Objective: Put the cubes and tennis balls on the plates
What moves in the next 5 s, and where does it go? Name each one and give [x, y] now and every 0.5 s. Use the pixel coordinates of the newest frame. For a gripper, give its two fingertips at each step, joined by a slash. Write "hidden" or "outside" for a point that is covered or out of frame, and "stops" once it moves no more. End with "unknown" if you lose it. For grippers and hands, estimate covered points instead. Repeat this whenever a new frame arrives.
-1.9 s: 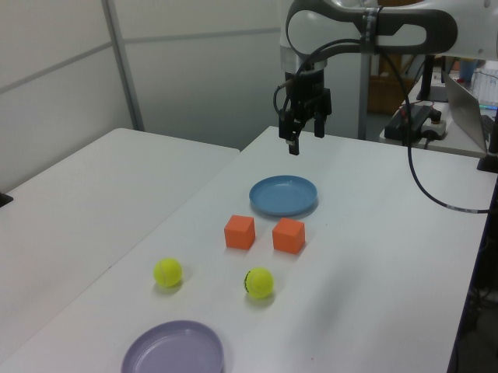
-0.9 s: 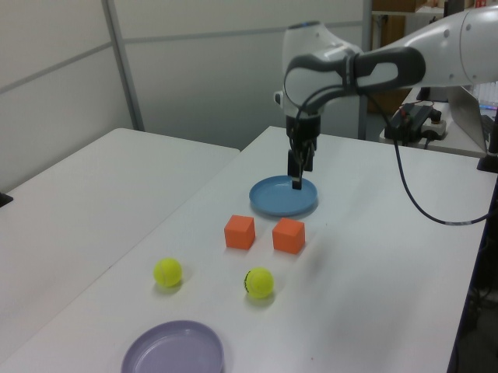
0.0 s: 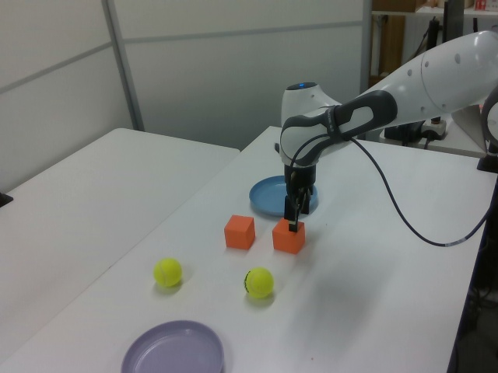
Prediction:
orange cube: [289, 235] [289, 235] [289, 237] [284, 214] [286, 192] [283, 187] [283, 191] stops
gripper: [305, 215]/[294, 231] [294, 220]/[284, 236] [292, 228]/[282, 243] [288, 231]/[281, 242] [290, 180]/[280, 189] [285, 189]/[274, 198] [287, 187]/[276, 195] [287, 162]/[269, 174] [257, 169]/[243, 183] [245, 197]/[235, 214] [246, 211]/[237, 228]

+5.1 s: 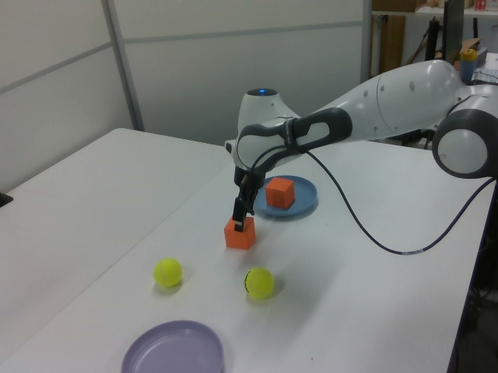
orange cube: [240, 232] [240, 232] [234, 227] [244, 191] [277, 161] [296, 165] [298, 172] [293, 170] [285, 173] stops
gripper: [247, 213]/[238, 230] [251, 222]/[243, 240] [241, 235]/[235, 248] [246, 193]/[239, 206] [287, 160]/[277, 171] [305, 164]/[295, 175] [305, 175]/[296, 185] [300, 169]/[290, 179] [291, 173]/[281, 184] [291, 167]/[278, 181] [296, 148]/[284, 162]

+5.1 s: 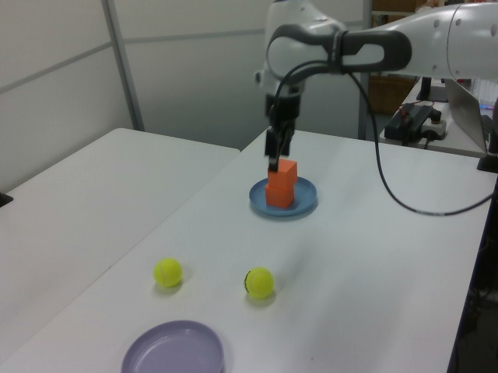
yellow tennis ball with black logo: [259, 283] [259, 283] [259, 283] [259, 283] [259, 283] [246, 275] [213, 281] [191, 316] [194, 341] [199, 347] [204, 347]
gripper: [287, 155]/[276, 169] [261, 222]/[253, 241] [265, 252]/[257, 273] [267, 262]/[259, 284] [267, 273]/[259, 295] [263, 280]/[258, 297] [213, 268]/[208, 288] [197, 320]/[194, 346] [199, 333]/[198, 360] [187, 311]/[181, 348] [188, 233]/[170, 258]

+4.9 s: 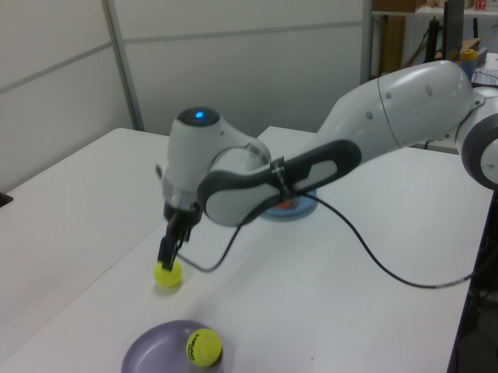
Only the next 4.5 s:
yellow tennis ball: [168, 273] [168, 273] [168, 273] [168, 273] [165, 271] [156, 272] [155, 299] [169, 330] [176, 331] [177, 331]
gripper: [183, 244]/[167, 272] [189, 237]/[169, 259] [179, 243]/[158, 264] [178, 255]/[158, 276] [175, 271]/[159, 289] [157, 253]/[142, 270] [161, 304]/[149, 327] [172, 323]/[163, 349] [208, 260]/[193, 294] [285, 165]/[262, 185]

